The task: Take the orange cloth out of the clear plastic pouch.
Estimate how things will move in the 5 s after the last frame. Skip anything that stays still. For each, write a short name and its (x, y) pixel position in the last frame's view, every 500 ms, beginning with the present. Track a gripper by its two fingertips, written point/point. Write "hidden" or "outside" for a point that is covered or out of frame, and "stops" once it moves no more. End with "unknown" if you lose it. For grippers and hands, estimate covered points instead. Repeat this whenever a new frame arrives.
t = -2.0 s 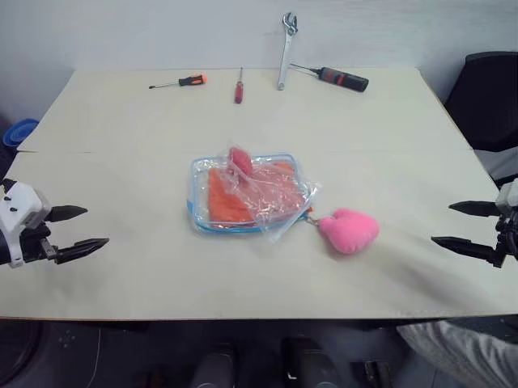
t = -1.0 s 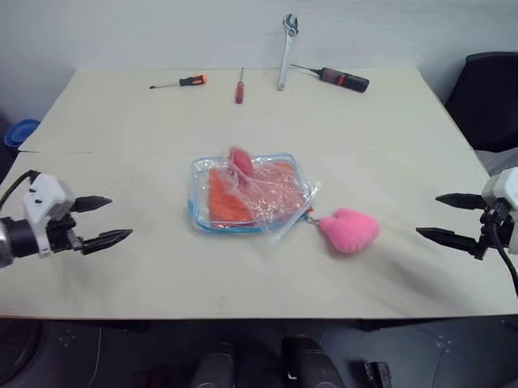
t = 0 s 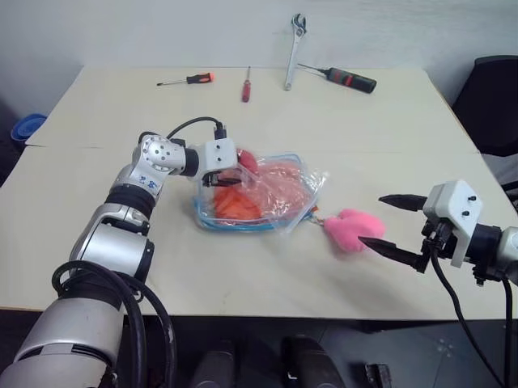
clear plastic bag with red item: (274, 188) (204, 201) (113, 218) (97, 237) (96, 234) (91, 232) (96, 227) (99, 222) (96, 220) hidden hidden
clear pouch with blue trim: (254, 192) (253, 192) (252, 192) (249, 192) (248, 192) (244, 192) (247, 194) (242, 202) stops
orange cloth: (259, 192) (258, 191) (258, 191) (255, 192) (253, 192) (248, 192) (252, 194) (247, 203) stops
pink plush keychain: (355, 230) (353, 229) (351, 229) (349, 229) (347, 228) (342, 227) (347, 228) (345, 228) (341, 225) (336, 216) (299, 227)
left gripper: (240, 164)/(242, 180) (160, 188)/(161, 196) (60, 215)/(59, 220) (17, 236)/(14, 240) (60, 230)/(57, 239) (185, 208)/(185, 233) (212, 214)/(213, 229) (199, 226)/(199, 232) (205, 220)/(204, 242) (204, 202)/(207, 226) (219, 195)/(222, 221)
right gripper: (378, 199)/(358, 238) (357, 196)/(341, 236) (329, 194)/(320, 234) (320, 195)/(314, 234) (336, 203)/(327, 240) (360, 210)/(345, 247) (370, 215)/(352, 251) (372, 223)/(357, 260) (373, 218)/(353, 242) (362, 212)/(350, 226) (321, 223)/(318, 233)

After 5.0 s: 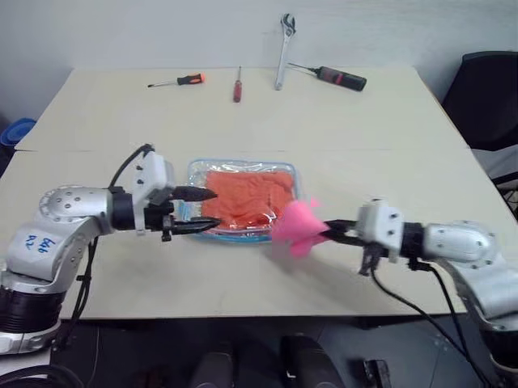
clear pouch with blue trim: (242, 201) (245, 201) (242, 200) (242, 200) (242, 200) (261, 196) (268, 207) (270, 209) (276, 207) (282, 205) (282, 205)
orange cloth: (248, 201) (250, 200) (248, 200) (248, 200) (248, 199) (266, 198) (273, 207) (274, 209) (281, 208) (287, 207) (287, 205)
pink plush keychain: (299, 227) (271, 258) (273, 259) (273, 259) (267, 257) (192, 236) (163, 238) (169, 247) (174, 245) (179, 242) (193, 243)
left gripper: (219, 195)/(222, 221) (245, 216)/(248, 243) (261, 240)/(263, 266) (259, 253)/(261, 260) (254, 256)/(255, 259) (180, 237)/(180, 241) (154, 241)/(155, 243) (159, 153)/(170, 183) (203, 184)/(210, 202) (247, 216)/(250, 221) (252, 215)/(256, 221)
right gripper: (321, 223)/(318, 233) (281, 248)/(285, 263) (273, 233)/(282, 274) (288, 209)/(288, 243) (291, 218)/(292, 227) (313, 218)/(315, 222) (326, 218)/(329, 226) (346, 220)/(342, 259) (332, 233)/(327, 266) (318, 247)/(311, 274) (289, 226)/(291, 230)

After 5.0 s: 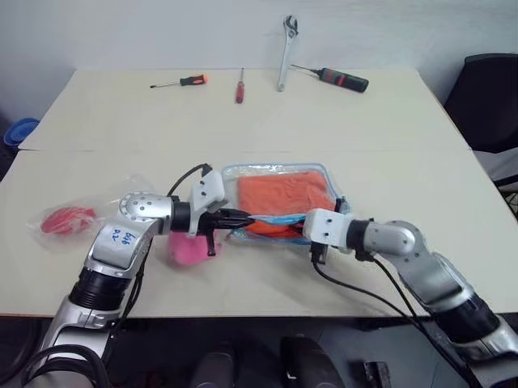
clear pouch with blue trim: (282, 205) (281, 203) (279, 203) (278, 200) (279, 199) (277, 194) (277, 196) (276, 198) (277, 201) stops
orange cloth: (287, 205) (286, 203) (284, 203) (282, 201) (286, 203) (304, 208) (361, 208) (418, 208) (374, 210) (391, 188) (389, 191)
pink plush keychain: (193, 243) (192, 243) (192, 243) (191, 243) (202, 240) (210, 236) (209, 241) (207, 247) (211, 255) (206, 264) (207, 260)
left gripper: (252, 215)/(256, 221) (253, 214)/(256, 219) (253, 215)/(257, 220) (255, 214)/(258, 219) (259, 200)/(263, 204) (256, 190)/(260, 194) (247, 199)/(250, 203) (238, 208)/(241, 212) (248, 217)/(251, 222) (244, 228)/(247, 238) (213, 198)/(225, 234)
right gripper: (289, 226)/(291, 230) (290, 217)/(284, 237) (279, 219)/(270, 238) (273, 218)/(265, 236) (277, 224)/(275, 233) (295, 231)/(296, 235) (360, 232)/(361, 236) (425, 233)/(426, 237) (360, 238)/(359, 244) (367, 207)/(365, 213) (409, 197)/(385, 231)

